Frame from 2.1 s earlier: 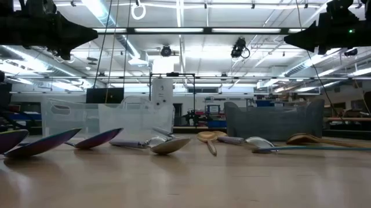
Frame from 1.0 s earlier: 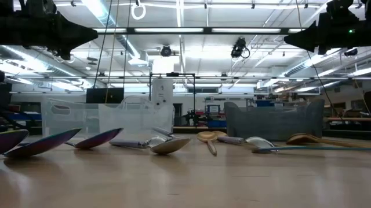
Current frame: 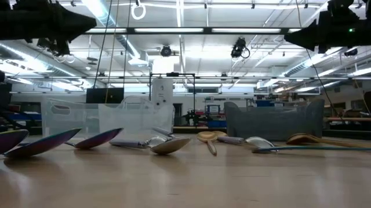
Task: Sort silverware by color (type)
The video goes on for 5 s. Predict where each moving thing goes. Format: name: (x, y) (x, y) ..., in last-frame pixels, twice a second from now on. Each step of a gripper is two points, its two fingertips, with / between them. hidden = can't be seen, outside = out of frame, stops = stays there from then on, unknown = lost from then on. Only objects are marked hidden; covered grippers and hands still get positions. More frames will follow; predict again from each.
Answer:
robot's left gripper: (95, 21)/(95, 19) (94, 15)/(94, 12) (115, 34)/(115, 33) (123, 43)/(124, 42) (121, 60)/(123, 56) (118, 63)/(120, 58) (119, 63)/(122, 59) (117, 60)/(116, 53) (108, 57)/(105, 47) (105, 58)/(102, 48) (103, 63)/(100, 53)
robot's right gripper: (284, 37)/(286, 39) (288, 25)/(289, 31) (266, 37)/(267, 42) (236, 60)/(237, 63) (209, 60)/(211, 62) (217, 79)/(218, 84) (248, 84)/(249, 92) (286, 89)/(285, 94) (325, 104)/(321, 109) (352, 125)/(347, 128) outside

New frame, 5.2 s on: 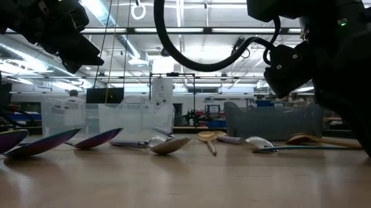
iridescent metal spoon: (359, 149) (361, 148) (351, 141) (322, 109) (301, 79) (275, 61) (267, 75) (266, 86) (267, 97) (280, 105) (292, 112)
robot's left gripper: (103, 63)/(99, 53) (98, 55)/(92, 46) (100, 66)/(94, 60) (99, 73)/(94, 64) (99, 73)/(94, 63) (100, 74)/(98, 65) (100, 74)/(98, 65) (100, 75)/(97, 66) stops
robot's right gripper: outside outside (366, 149)/(364, 149) (326, 113)/(326, 114) (303, 84)/(303, 86) (278, 66)/(278, 67) (270, 77)/(271, 78) (269, 90)/(269, 90) (267, 101)/(268, 101) (278, 111)/(279, 111) (277, 112)/(279, 112)

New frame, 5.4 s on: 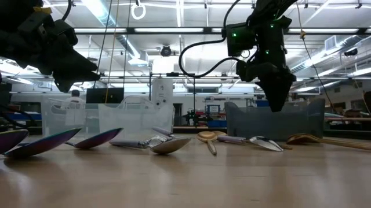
robot's left gripper: (99, 77)/(97, 68) (95, 71)/(91, 61) (74, 75)/(63, 64) (54, 88)/(38, 77) (63, 90)/(52, 84) (53, 112)/(39, 108) (41, 122)/(26, 119) (63, 127)/(49, 127) (83, 128)/(70, 130) (73, 145)/(59, 149) (67, 148)/(60, 150)
robot's right gripper: (273, 110)/(278, 110) (247, 85)/(251, 86) (204, 52)/(209, 57) (192, 36)/(196, 45) (205, 42)/(210, 50) (203, 42)/(207, 51) (202, 42)/(206, 51) (202, 42)/(206, 51) (202, 42)/(206, 51) (202, 42)/(206, 51) (218, 73)/(223, 78)

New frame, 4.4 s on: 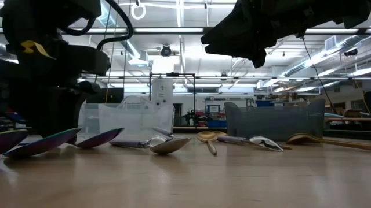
iridescent metal spoon: (301, 118) (301, 118) (301, 118) (301, 118) (301, 118) (301, 118) (290, 115) (269, 109) (255, 103) (254, 101) (261, 109)
dark gray plastic bin: (275, 121) (275, 121) (275, 121) (275, 121) (275, 121) (275, 121) (274, 121) (267, 121) (260, 121) (260, 121) (263, 121)
robot's left gripper: (73, 143)/(60, 147) (67, 148)/(59, 150) (66, 147)/(53, 150) (66, 147)/(54, 150) (67, 146)/(54, 150) (67, 146)/(54, 150) (66, 146)/(54, 150) (66, 146)/(54, 150) (64, 147)/(52, 150) stops
robot's right gripper: (202, 42)/(206, 51) (210, 53)/(214, 61) (245, 102)/(248, 102) (283, 120)/(284, 119) (295, 128)/(296, 127) (292, 129)/(292, 129) (279, 123)/(280, 123) (261, 114)/(262, 114) (247, 102)/(248, 102) (252, 106)/(254, 106) (261, 115)/(263, 115)

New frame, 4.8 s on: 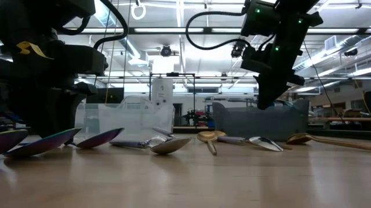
iridescent metal spoon: (259, 103) (263, 119) (265, 129) stops
iridescent metal spoon: (77, 140) (77, 140) (77, 140) (83, 130) (100, 103) (116, 76) (138, 50) (164, 40) (184, 58) (200, 73) (207, 74)
dark gray plastic bin: (261, 121) (266, 121) stops
robot's left gripper: (63, 147)/(51, 151) (63, 147)/(51, 151) (70, 146)/(55, 150) (66, 149)/(60, 150) (63, 140)/(61, 140) (97, 96)/(95, 96) (137, 50)/(136, 51) (168, 42)/(167, 43) (183, 67)/(182, 68) (204, 70)/(203, 71) (211, 65)/(210, 67)
robot's right gripper: (260, 108)/(262, 109) (260, 122)/(264, 122) (250, 99)/(257, 101) (238, 71)/(243, 77) (238, 68)/(242, 74) (234, 61)/(237, 68) (223, 50)/(228, 61) (207, 44)/(211, 58) (199, 46)/(203, 59) (196, 54)/(201, 66) (194, 63)/(200, 74)

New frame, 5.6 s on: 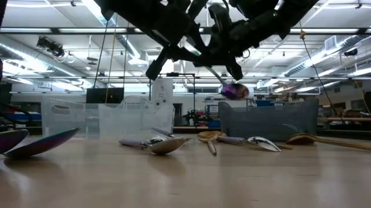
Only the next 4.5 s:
iridescent metal spoon: (216, 74) (233, 77) (253, 80) (267, 99) (277, 112) (275, 128) stops
robot's left gripper: (216, 60)/(212, 65) (216, 50)/(210, 61) (173, 77)/(163, 83) (113, 95)/(97, 99) (88, 69)/(74, 68) (54, 85)/(37, 82) (49, 87)/(35, 83) (53, 87)/(41, 82) (52, 88)/(38, 83) (62, 91)/(41, 84)
robot's right gripper: (194, 65)/(195, 66) (202, 65)/(202, 66) (222, 68)/(222, 69) (237, 93)/(238, 93) (244, 110)/(244, 111) (244, 111)/(248, 114) (239, 97)/(244, 101) (219, 70)/(223, 77) (200, 49)/(203, 57) (172, 58)/(177, 66)

